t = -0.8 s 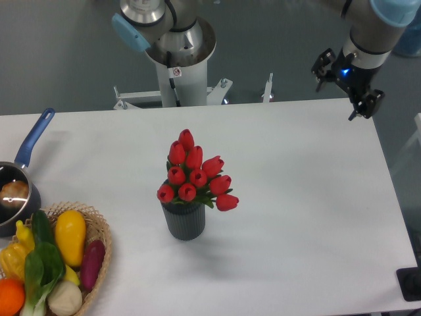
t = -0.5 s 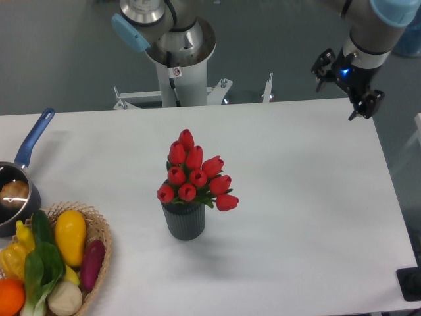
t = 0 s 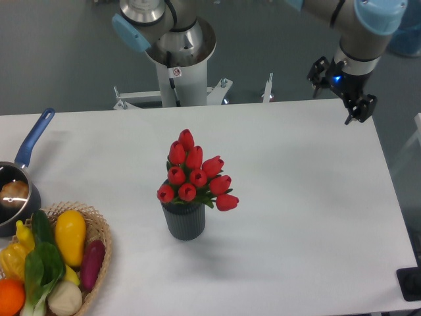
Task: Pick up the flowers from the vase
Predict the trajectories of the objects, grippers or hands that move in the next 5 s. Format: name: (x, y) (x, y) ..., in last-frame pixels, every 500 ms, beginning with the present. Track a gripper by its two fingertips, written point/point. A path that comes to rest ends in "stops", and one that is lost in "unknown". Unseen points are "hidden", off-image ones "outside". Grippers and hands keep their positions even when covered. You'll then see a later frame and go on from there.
red tulip bouquet: (195, 179) (195, 179) (195, 179) (195, 179) (195, 179) (194, 180) (193, 182) (192, 184) (196, 170) (216, 144) (232, 128)
gripper: (346, 123)/(317, 98) (341, 107)/(307, 88) (290, 117)/(258, 97) (236, 168)/(210, 141) (222, 194)/(197, 164) (207, 199)/(182, 168) (191, 188)/(189, 186) (193, 185)/(193, 185) (189, 175)/(189, 175) (198, 149)/(198, 149) (246, 124)/(246, 124)

